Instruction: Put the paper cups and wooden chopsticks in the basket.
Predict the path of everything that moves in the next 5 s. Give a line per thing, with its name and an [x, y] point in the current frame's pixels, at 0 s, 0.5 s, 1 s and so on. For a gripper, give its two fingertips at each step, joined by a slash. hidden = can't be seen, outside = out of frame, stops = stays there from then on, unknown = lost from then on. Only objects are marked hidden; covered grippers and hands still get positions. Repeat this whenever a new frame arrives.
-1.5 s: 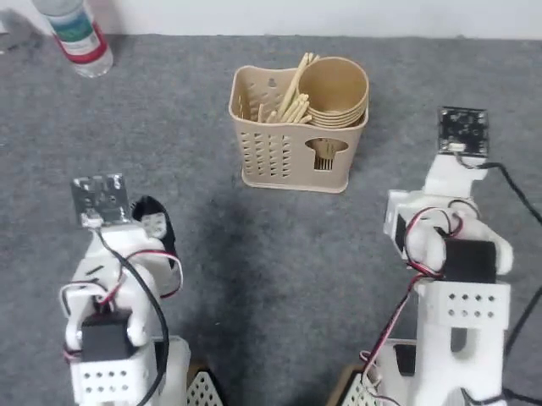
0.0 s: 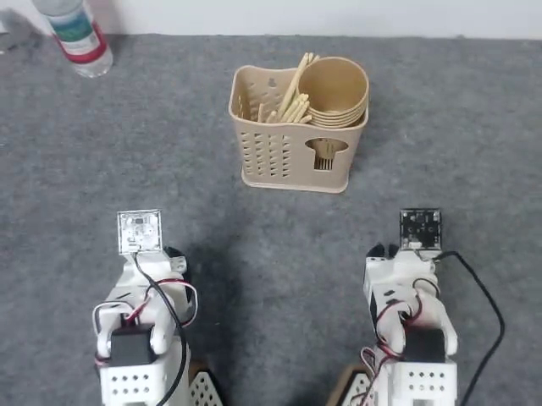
left gripper: [158, 250]/[168, 248] [160, 254]/[170, 252] [162, 258]/[172, 256] stops
right gripper: [379, 244]/[392, 245] [378, 257]/[390, 258] [376, 269]/[388, 270] [375, 278]/[386, 280] stops

